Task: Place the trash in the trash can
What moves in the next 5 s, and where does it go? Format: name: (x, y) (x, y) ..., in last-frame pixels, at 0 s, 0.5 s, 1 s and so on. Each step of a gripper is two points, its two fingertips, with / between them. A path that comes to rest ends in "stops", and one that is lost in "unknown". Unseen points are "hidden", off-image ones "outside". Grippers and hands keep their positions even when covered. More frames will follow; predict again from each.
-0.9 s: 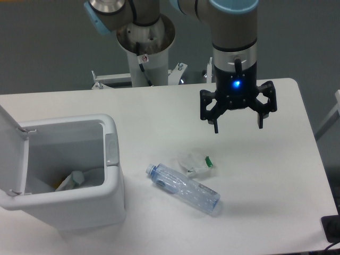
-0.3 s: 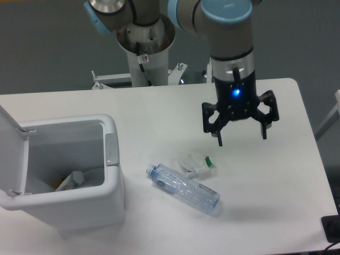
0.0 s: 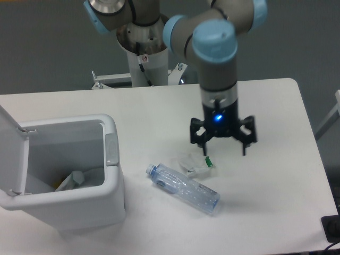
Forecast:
crumpled white plastic wrapper: (195, 164) (195, 164) (195, 164) (197, 162) (199, 158) (175, 153) (108, 159) (68, 177) (76, 178) (82, 178) (82, 178)
gripper: (242, 153)/(207, 153) (217, 167)/(192, 153) (218, 172)/(194, 157) (205, 166)/(205, 166) (214, 155)/(214, 155) (194, 141)/(194, 141) (99, 134)/(99, 134) (79, 135)/(32, 117) (185, 163)/(151, 173) (215, 176)/(191, 193) (222, 186)/(200, 204)

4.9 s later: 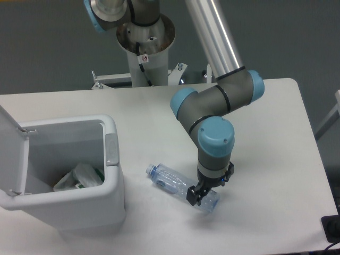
clear plastic bottle: (184, 189) (184, 189) (184, 189) (188, 183) (190, 180) (204, 176) (205, 151) (142, 159) (79, 166) (68, 177) (64, 184)
gripper: (221, 185)/(199, 202) (224, 193)/(203, 212) (220, 195)/(204, 212) (219, 197)/(204, 211) (218, 198)/(206, 210) (235, 203)/(220, 215) (247, 169)/(224, 169) (129, 171)/(93, 162) (66, 188)/(34, 175) (79, 186)/(26, 164) (230, 175)/(182, 180)

